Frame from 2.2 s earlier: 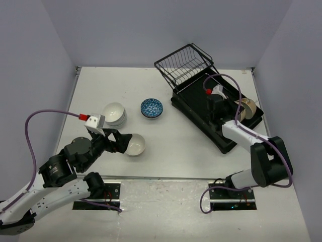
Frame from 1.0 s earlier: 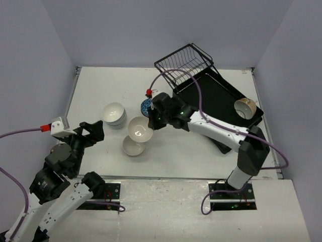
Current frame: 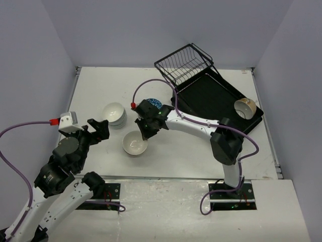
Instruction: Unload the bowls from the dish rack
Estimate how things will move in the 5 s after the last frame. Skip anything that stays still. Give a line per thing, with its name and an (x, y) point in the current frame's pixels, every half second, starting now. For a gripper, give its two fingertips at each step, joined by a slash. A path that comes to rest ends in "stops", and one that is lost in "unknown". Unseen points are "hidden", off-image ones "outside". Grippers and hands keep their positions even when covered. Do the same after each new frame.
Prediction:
robot's left gripper: (88, 124)/(107, 119) (89, 124)/(107, 120) (90, 124)/(109, 119) (143, 120)/(155, 117) (213, 112)/(224, 106) (233, 113)/(243, 107) (223, 106)/(236, 101) (186, 98)/(200, 94) (113, 103)/(131, 98) (81, 123)/(101, 117) (84, 125)/(105, 121)
robot's right gripper: (144, 138)/(145, 138) (142, 138)/(144, 137) (138, 137)/(148, 131) (197, 107)/(218, 105) (231, 116)/(251, 117) (237, 123)/(256, 124) (234, 121)/(255, 123) (226, 116)/(249, 116) (232, 112)/(249, 106) (246, 107)/(255, 101) (249, 109)/(253, 106)

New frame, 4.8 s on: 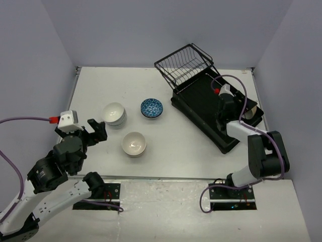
robot's right gripper: (248, 108)/(256, 103) (253, 105)/(253, 105) (254, 103)/(254, 103) (252, 101)/(252, 101) (253, 99)/(253, 99) (253, 98)/(253, 98) (251, 97)/(251, 97) (250, 97)/(250, 97) (248, 102)/(248, 102) (248, 100)/(248, 100) (252, 98)/(252, 98)

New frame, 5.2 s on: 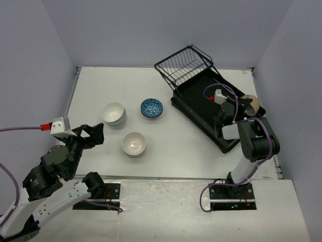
beige bowl: (249, 105) (247, 109) (247, 106) (251, 106) (254, 109) (251, 115) (249, 111) (248, 105) (245, 104) (243, 102) (241, 100)
black dish rack: (211, 99) (211, 100) (211, 100) (212, 101) (213, 102) (213, 103) (211, 101) (208, 98) (207, 96) (205, 96) (202, 95)
robot's right gripper: (252, 99)/(252, 99) (248, 102)/(248, 102) (249, 99)/(249, 99) (253, 99)/(253, 99) (259, 104)/(259, 104) (258, 115)/(258, 115) (249, 107)/(250, 107) (253, 103)/(253, 103) (250, 102)/(250, 102) (249, 99)/(249, 99) (245, 98)/(245, 98)

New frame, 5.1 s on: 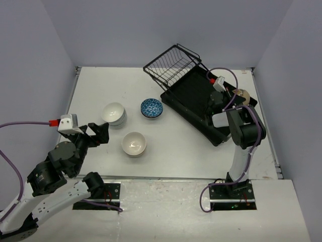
beige bowl: (240, 99) (237, 97) (234, 95) (231, 92) (227, 90) (228, 83) (226, 77) (179, 99) (141, 128) (135, 139) (134, 141)
robot's left gripper: (88, 124)/(108, 122) (89, 124)/(109, 122) (90, 124)/(110, 122) (91, 124)/(111, 122) (91, 124)/(111, 122) (91, 123)/(111, 121) (88, 123)/(108, 120) (80, 123)/(100, 116) stops
robot's right gripper: (245, 98)/(245, 98) (241, 94)/(241, 94) (236, 91)/(236, 91) (235, 89)/(235, 89) (230, 84)/(230, 84) (230, 83)/(230, 83) (243, 74)/(243, 74) (184, 98)/(184, 98) (146, 126)/(146, 126) (144, 130)/(144, 130) (142, 132)/(142, 132)

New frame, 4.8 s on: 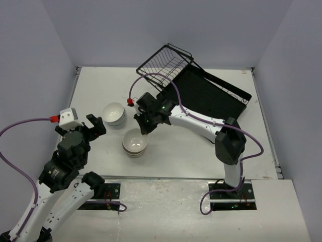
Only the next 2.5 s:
robot's left gripper: (81, 123)/(100, 117) (81, 123)/(101, 116) (79, 123)/(99, 115) (75, 124)/(94, 115) (72, 126)/(91, 116) (72, 128)/(91, 118)
robot's right gripper: (143, 132)/(143, 132) (140, 133)/(142, 131) (146, 125)/(160, 116) (218, 103)/(238, 106) (226, 111)/(246, 116) (227, 114)/(247, 119)

